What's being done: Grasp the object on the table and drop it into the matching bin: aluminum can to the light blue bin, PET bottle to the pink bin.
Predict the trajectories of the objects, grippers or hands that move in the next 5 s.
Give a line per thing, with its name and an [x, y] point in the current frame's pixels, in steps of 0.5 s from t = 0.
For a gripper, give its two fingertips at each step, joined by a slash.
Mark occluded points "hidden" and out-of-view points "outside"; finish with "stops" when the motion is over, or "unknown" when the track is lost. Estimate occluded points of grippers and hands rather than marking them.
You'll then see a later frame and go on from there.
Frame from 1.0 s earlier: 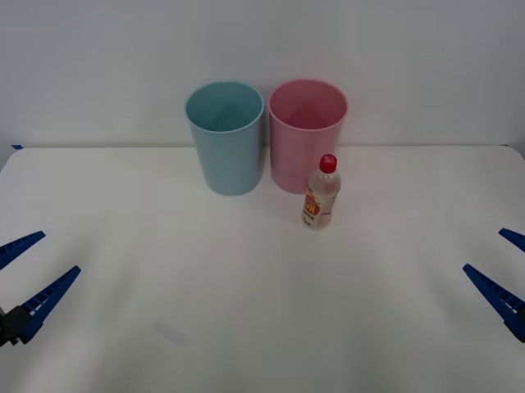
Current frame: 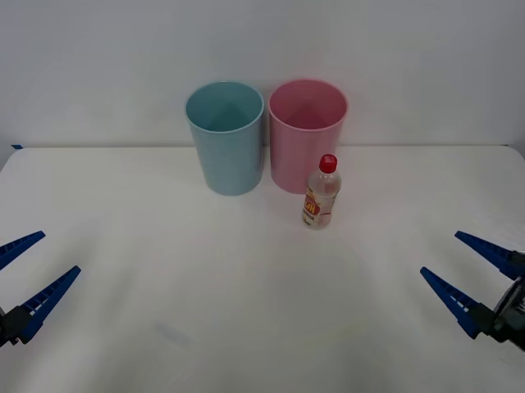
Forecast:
plastic bottle with red cap: [322, 194] [322, 194] [322, 194] [322, 194] [322, 194] [322, 194] [322, 194] [321, 193] [324, 190] [331, 183] [339, 165]
robot's right gripper: [428, 270]/[459, 238] [394, 255]/[429, 225] [367, 239]/[403, 212] [344, 228]/[379, 204] [326, 221]/[361, 199] [309, 211]/[345, 191] [297, 205]/[332, 186] [305, 199]/[323, 190] [310, 196]/[319, 191] [317, 189]/[325, 184] [320, 169]/[329, 164]

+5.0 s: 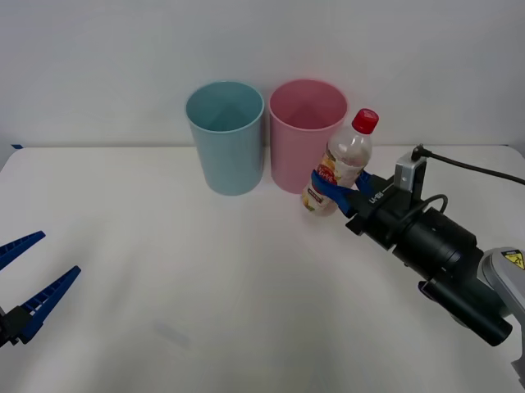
plastic bottle with red cap: [339, 165] [344, 127] [342, 77] [327, 56] [314, 38] [312, 38] [310, 91] [309, 144] [307, 149] stops
robot's right gripper: [320, 169]/[329, 164] [323, 131]/[331, 125] [319, 85]/[328, 78] [307, 58]/[316, 52] [299, 46]/[308, 42] [295, 47]/[311, 38] [283, 53]/[318, 34] [295, 70]/[329, 49] [321, 116]/[355, 88] [354, 179]/[391, 143] [394, 237]/[432, 195]

